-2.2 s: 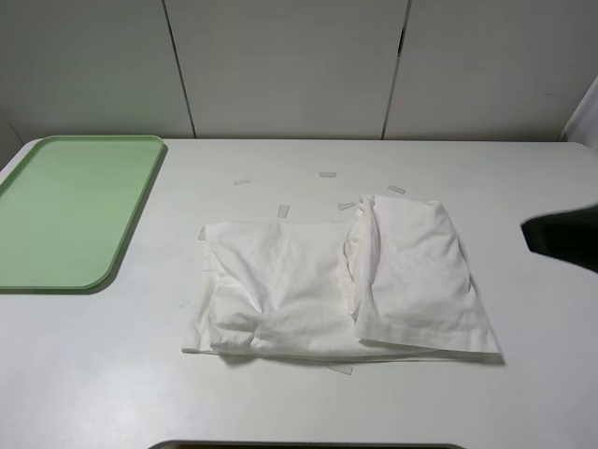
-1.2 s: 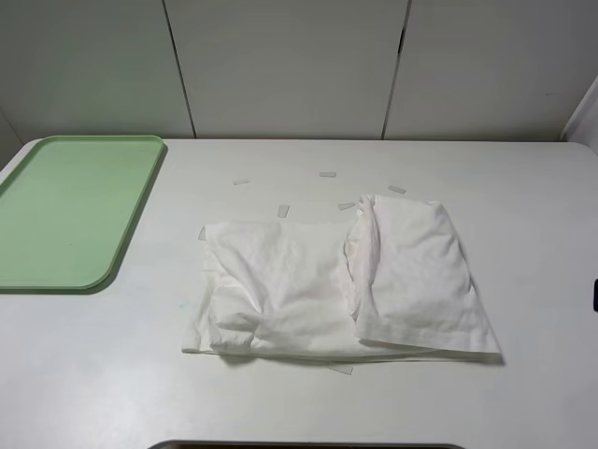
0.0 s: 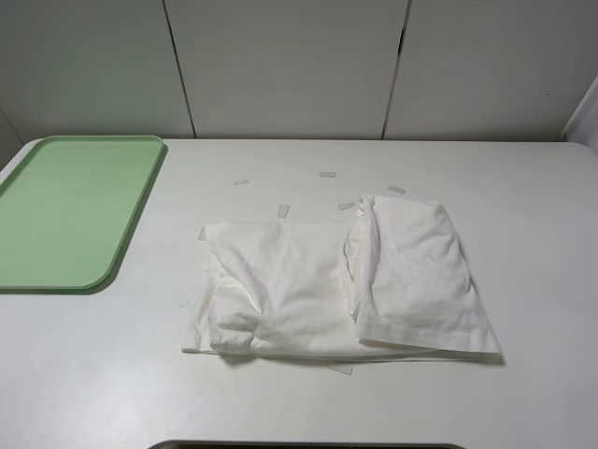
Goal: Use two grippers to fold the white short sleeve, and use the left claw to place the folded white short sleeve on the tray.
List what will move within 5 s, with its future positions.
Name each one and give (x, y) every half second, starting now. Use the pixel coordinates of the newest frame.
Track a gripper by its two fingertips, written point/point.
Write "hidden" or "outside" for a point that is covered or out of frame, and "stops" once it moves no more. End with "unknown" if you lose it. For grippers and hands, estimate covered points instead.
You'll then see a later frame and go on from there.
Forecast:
left gripper: outside outside outside outside outside outside outside (122, 245)/(54, 269) (172, 255)/(113, 279) (200, 268)/(144, 288) (214, 280)/(159, 297)

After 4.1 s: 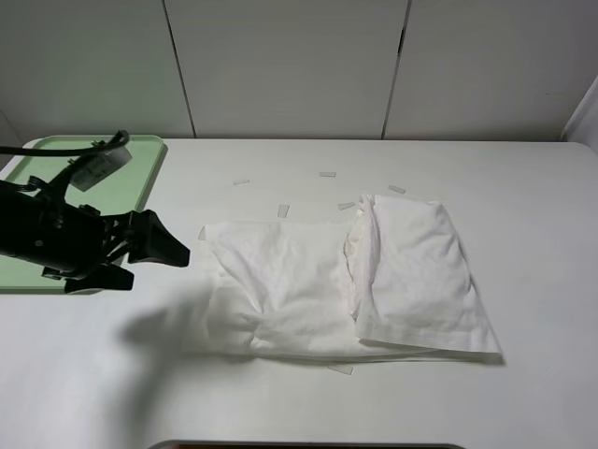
white short-sleeve shirt: (344, 285) (344, 285) (344, 285) (344, 285) (344, 285) (342, 286) (330, 289) (292, 292) (253, 296) (237, 299) (255, 299)
left gripper: (189, 258)/(133, 282) (203, 270)/(148, 290) (217, 283)/(163, 299) (231, 295)/(178, 307) (250, 289)/(199, 302) (253, 291)/(215, 301) (227, 302)/(217, 303) (215, 288)/(205, 290) (204, 274)/(193, 277) (216, 278)/(205, 279) (276, 295)/(264, 294)

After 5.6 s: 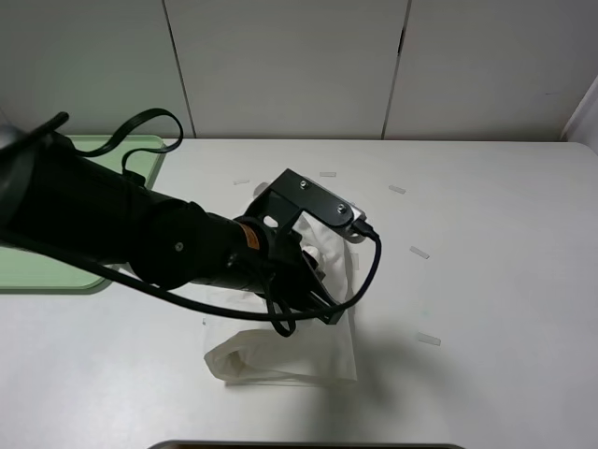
left gripper: (336, 317)/(325, 315) (357, 354)/(377, 324) (307, 273)/(331, 246) (305, 267)/(327, 241) (311, 275)/(331, 250) (317, 281)/(333, 258) (293, 240)/(261, 236) (237, 260)/(186, 268) (212, 285)/(153, 290) (217, 287)/(158, 295) (248, 288)/(198, 301)

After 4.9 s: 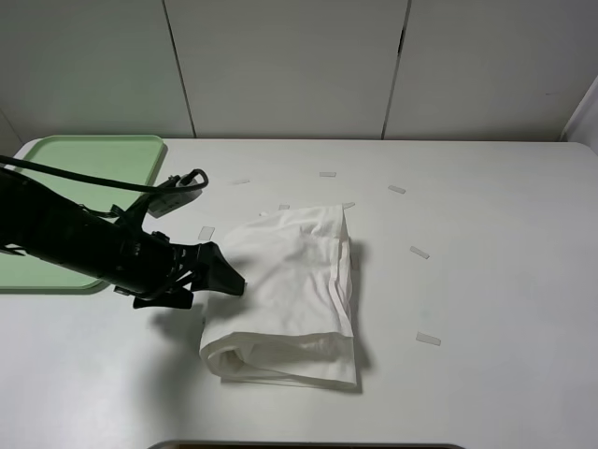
white short-sleeve shirt: (282, 298) (282, 297) (257, 288) (204, 264) (127, 224) (78, 203) (56, 205) (53, 212) stops
left gripper: (244, 288)/(192, 300) (260, 289)/(214, 301) (229, 278)/(206, 283) (178, 255)/(169, 257) (116, 219)/(107, 220) (76, 196)/(67, 198) (48, 193)/(50, 190) (45, 187)/(65, 176) (38, 159)/(60, 145) (10, 105)/(34, 87) outside

